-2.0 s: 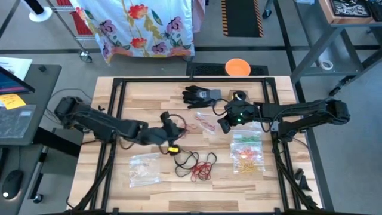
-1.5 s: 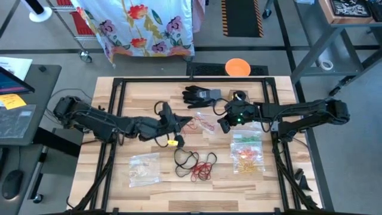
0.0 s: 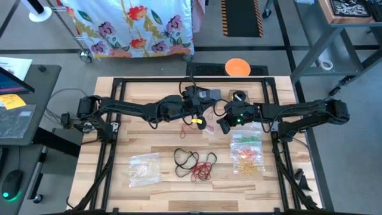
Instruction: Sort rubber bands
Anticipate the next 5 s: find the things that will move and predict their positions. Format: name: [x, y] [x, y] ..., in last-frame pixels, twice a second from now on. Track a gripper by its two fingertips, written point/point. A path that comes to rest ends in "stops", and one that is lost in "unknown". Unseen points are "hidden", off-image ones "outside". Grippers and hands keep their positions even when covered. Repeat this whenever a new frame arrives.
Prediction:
pink rubber band: [207, 116] [208, 118] [208, 122] [207, 122] [205, 122] [204, 124] stops
pink rubber band: [184, 130] [184, 130] [184, 130] [184, 130] [184, 130] [184, 130] [184, 130] [185, 130] [188, 128] [189, 127] [195, 127]
robot's left gripper: [215, 102]/[215, 102] [213, 105]/[213, 105] [211, 113]/[211, 113] [209, 113]/[209, 113] [207, 115]/[207, 115] [205, 113]/[206, 116] [190, 118]/[191, 122] [182, 128]/[184, 131] [181, 129]/[183, 131] [183, 131]/[183, 131] [195, 125]/[195, 125]

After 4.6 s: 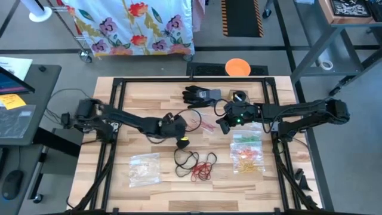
pink rubber band: [189, 127] [196, 124] [203, 106] [202, 114] [204, 113] [207, 111] [209, 110] [210, 113] [209, 119] [208, 123] [207, 124]
robot's left gripper: [184, 130]/[184, 130] [198, 122]/[198, 122] [201, 101]/[201, 101] [204, 103]/[204, 103] [210, 103]/[210, 103] [210, 101]/[210, 101] [209, 105]/[209, 105] [207, 108]/[207, 108] [208, 109]/[208, 109] [207, 117]/[207, 117] [206, 114]/[206, 118]

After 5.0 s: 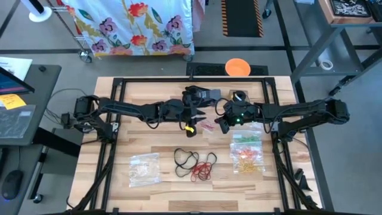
clear zip bag of pink bands: [205, 122] [207, 120] [208, 117] [208, 109] [209, 106] [209, 110] [208, 113] [207, 112] [208, 116] [208, 127] [204, 134]
pink rubber band: [206, 125] [208, 122] [209, 119] [211, 111] [212, 107] [212, 110] [211, 113] [210, 112] [211, 116] [210, 126] [206, 134]
pink rubber band: [207, 124] [209, 121] [211, 119] [212, 110] [213, 107] [213, 110] [212, 113] [211, 112] [212, 116] [211, 126] [207, 134]
robot's left gripper: [206, 114]/[206, 118] [206, 112]/[207, 118] [199, 110]/[201, 116] [185, 110]/[188, 115] [185, 110]/[188, 115] [185, 110]/[188, 115] [185, 110]/[188, 115] [186, 110]/[189, 115] [186, 109]/[189, 114] [184, 104]/[188, 108] [193, 112]/[195, 116]
robot's right gripper: [215, 121]/[215, 121] [215, 118]/[215, 118] [219, 116]/[219, 116] [220, 111]/[220, 111] [220, 107]/[220, 107] [220, 107]/[220, 107] [218, 111]/[218, 111] [218, 112]/[218, 112] [217, 114]/[217, 114] [218, 119]/[218, 119] [214, 131]/[214, 131]

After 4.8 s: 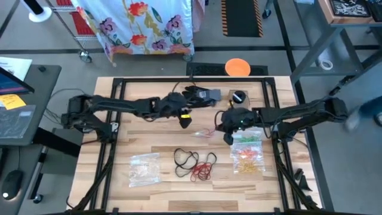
clear zip bag of pink bands: [204, 133] [204, 135] [205, 137] [203, 138] [205, 137] [206, 137] [206, 138] stops
robot's left gripper: [187, 102]/[190, 106] [200, 123]/[202, 126] [211, 129]/[211, 133] [213, 128]/[213, 132] [213, 123]/[213, 127] [211, 117]/[212, 121] [205, 132]/[206, 136] [210, 126]/[211, 130] [214, 130]/[214, 134] [214, 124]/[214, 129] [211, 124]/[211, 129]

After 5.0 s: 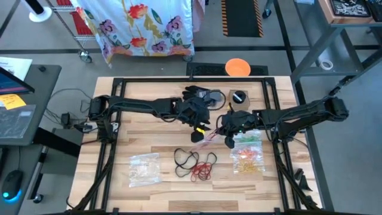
clear zip bag of pink bands: [205, 140] [209, 138] [211, 137] [210, 136] [210, 133] [209, 130] stops
pink rubber band: [207, 139] [210, 138] [210, 137] [210, 136] [211, 134] [211, 130] [211, 128] hidden hidden [210, 130] [210, 129]
pink rubber band: [209, 138] [211, 137] [212, 136] [211, 136] [212, 133] [212, 129] [211, 127] hidden hidden [211, 129] [211, 128]
robot's left gripper: [211, 124]/[211, 129] [207, 133]/[206, 139] [210, 133]/[210, 138] [210, 131]/[210, 133] [210, 119]/[210, 119] [216, 130]/[216, 130] [216, 132]/[216, 132] [220, 128]/[220, 128] [220, 128]/[220, 128] [214, 117]/[214, 117] [216, 125]/[216, 125]

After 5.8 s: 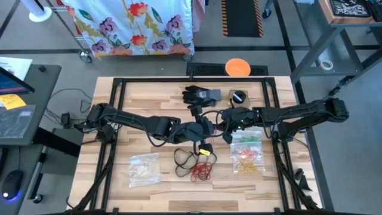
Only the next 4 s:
robot's left gripper: [217, 125]/[217, 125] [213, 118]/[213, 118] [214, 117]/[214, 117] [214, 122]/[214, 122] [210, 117]/[210, 117] [210, 117]/[210, 117] [213, 113]/[213, 114] [212, 116]/[213, 119] [197, 116]/[197, 118]
robot's right gripper: [215, 128]/[215, 128] [215, 128]/[215, 128] [214, 128]/[214, 127] [214, 125]/[214, 125] [215, 122]/[216, 122] [215, 122]/[216, 122] [215, 122]/[216, 122] [216, 122]/[216, 122] [221, 118]/[222, 118]

